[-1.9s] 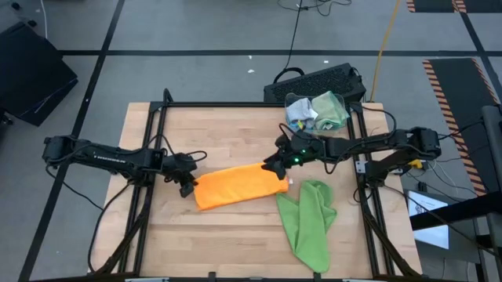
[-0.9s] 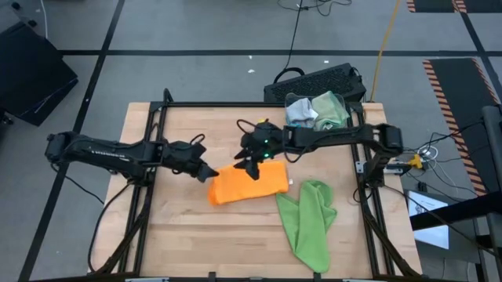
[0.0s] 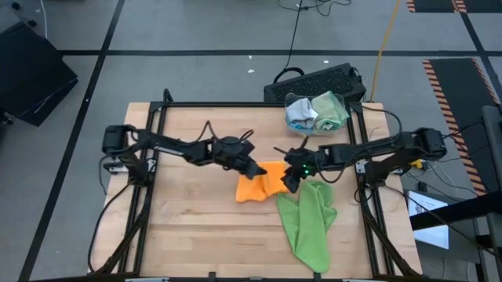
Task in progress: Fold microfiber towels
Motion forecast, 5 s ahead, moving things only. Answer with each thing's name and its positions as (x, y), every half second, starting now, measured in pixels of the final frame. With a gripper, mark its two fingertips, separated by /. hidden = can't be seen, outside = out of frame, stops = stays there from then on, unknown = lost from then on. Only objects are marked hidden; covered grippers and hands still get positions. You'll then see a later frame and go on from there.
orange microfiber towel: (263, 180) (264, 180) (265, 180) (266, 179) (267, 179) (264, 179) (255, 178) (250, 173) (245, 169) (244, 169) (242, 175)
robot's left gripper: (265, 173)/(265, 173) (279, 165)/(280, 165) (276, 161)/(281, 162) (246, 171)/(253, 173) (238, 188)/(248, 187) (251, 191)/(253, 191) (220, 175)/(220, 175) (221, 168)/(222, 168) (224, 166)/(224, 166) (235, 162)/(236, 162) (232, 175)/(232, 176)
robot's right gripper: (280, 179)/(284, 173) (295, 175)/(299, 168) (295, 175)/(299, 169) (284, 173)/(288, 168) (285, 175)/(288, 169) (285, 170)/(286, 164) (275, 165)/(276, 159) (268, 171)/(269, 165) (249, 179)/(249, 178) (249, 176)/(249, 176) (259, 181)/(260, 180)

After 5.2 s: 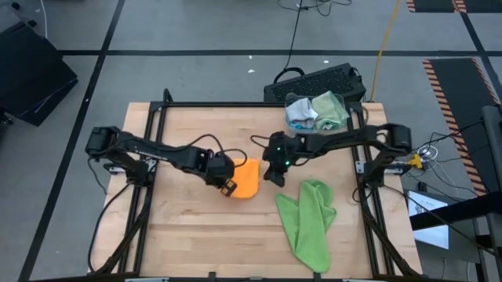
orange microfiber towel: (242, 178) (236, 180) (231, 183) (228, 183) (234, 173) (241, 182) (239, 194) (243, 186) (247, 187) (248, 193) (248, 191)
robot's left gripper: (224, 181)/(224, 181) (201, 187)/(201, 187) (208, 177)/(208, 177) (211, 170)/(211, 170) (212, 161)/(212, 161) (219, 163)/(219, 164) (227, 180)/(227, 181) (235, 165)/(235, 166) (238, 173)/(238, 174) (237, 187)/(237, 187) (235, 179)/(235, 179)
robot's right gripper: (264, 180)/(264, 178) (247, 176)/(248, 172) (228, 165)/(226, 157) (225, 162)/(223, 153) (228, 163)/(228, 162) (237, 169)/(237, 168) (240, 190)/(240, 190) (252, 165)/(252, 165) (254, 167)/(254, 167) (255, 175)/(255, 174) (257, 174)/(257, 170)

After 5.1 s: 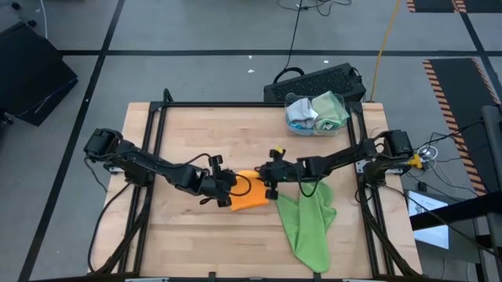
robot's left gripper: (234, 177)/(234, 178) (232, 169)/(232, 170) (233, 167)/(233, 167) (232, 186)/(232, 186) (236, 194)/(235, 195) (240, 195)/(240, 202) (234, 176)/(237, 185) (244, 175)/(247, 187) (244, 179)/(247, 190) (242, 177)/(247, 189) (248, 190)/(248, 192)
robot's right gripper: (256, 176)/(257, 172) (266, 182)/(268, 177) (254, 186)/(254, 186) (252, 179)/(252, 179) (259, 179)/(259, 179) (273, 173)/(273, 173) (258, 181)/(258, 181) (261, 190)/(261, 190) (270, 184)/(270, 184) (275, 181)/(275, 181) (275, 181)/(275, 181)

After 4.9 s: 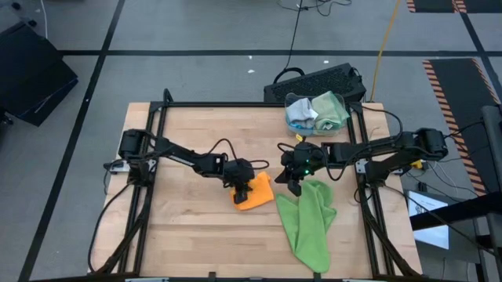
orange microfiber towel: (252, 191) (256, 186) (261, 184) (265, 183) (268, 173) (288, 142) (317, 108) (326, 98) (312, 94) (307, 100) (304, 105)
robot's left gripper: (247, 187)/(248, 193) (253, 182)/(253, 183) (258, 188)/(258, 188) (262, 180)/(262, 181) (263, 170)/(264, 172) (245, 146)/(251, 153) (241, 147)/(246, 153) stops
robot's right gripper: (275, 181)/(275, 181) (274, 176)/(275, 173) (269, 176)/(268, 163) (271, 182)/(268, 175) (271, 171)/(271, 170) (288, 141)/(287, 141) (322, 103)/(323, 103) (331, 96)/(331, 96) (314, 93)/(315, 93) (311, 98)/(311, 98) (306, 105)/(308, 108)

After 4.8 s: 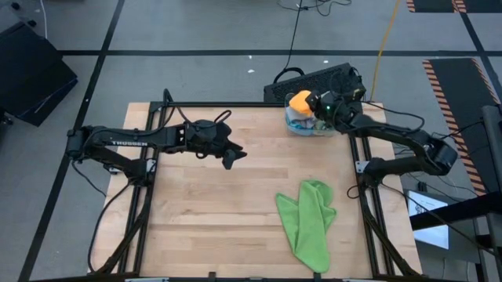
orange microfiber towel: (304, 103) (304, 108) (304, 111) (304, 112) (304, 112) (305, 112) (304, 112) (301, 112) stops
robot's left gripper: (242, 149)/(246, 154) (243, 150)/(246, 156) (243, 152)/(246, 157) (243, 152)/(246, 157) (243, 155)/(246, 160) (243, 154)/(247, 159) (245, 152)/(249, 157) (246, 151)/(250, 156) (247, 150)/(250, 155) (256, 151)/(260, 159) (278, 173)/(282, 185)
robot's right gripper: (310, 102)/(310, 102) (308, 110)/(312, 115) (309, 116)/(314, 120) (316, 118)/(322, 118) (316, 122)/(320, 121) (324, 112)/(328, 110) (313, 127)/(313, 127) (314, 125)/(314, 125) (301, 119)/(301, 119) (308, 111)/(308, 111) (322, 108)/(322, 108)

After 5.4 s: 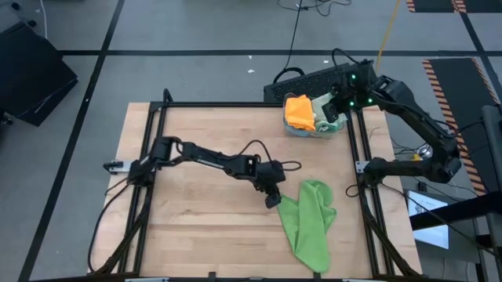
green microfiber towel: (308, 222) (308, 222) (282, 194) (260, 178) (254, 184) (252, 195) (250, 201) (247, 198) (244, 185) (241, 172) (239, 164)
robot's left gripper: (277, 188)/(280, 197) (279, 197)/(279, 198) (275, 172)/(275, 172) (254, 146)/(254, 146) (243, 179)/(243, 179) (231, 211)/(231, 211) (231, 210)/(231, 210) (223, 215)/(223, 215) (221, 215)/(222, 215) (219, 198)/(219, 198) (211, 133)/(211, 133)
robot's right gripper: (322, 109)/(322, 109) (316, 110)/(316, 110) (311, 119)/(311, 119) (288, 127)/(288, 119) (264, 161)/(261, 153) (269, 172)/(269, 163) (264, 179)/(264, 171) (238, 196)/(238, 189) (239, 197)/(239, 192) (240, 187)/(240, 187) (260, 111)/(261, 111)

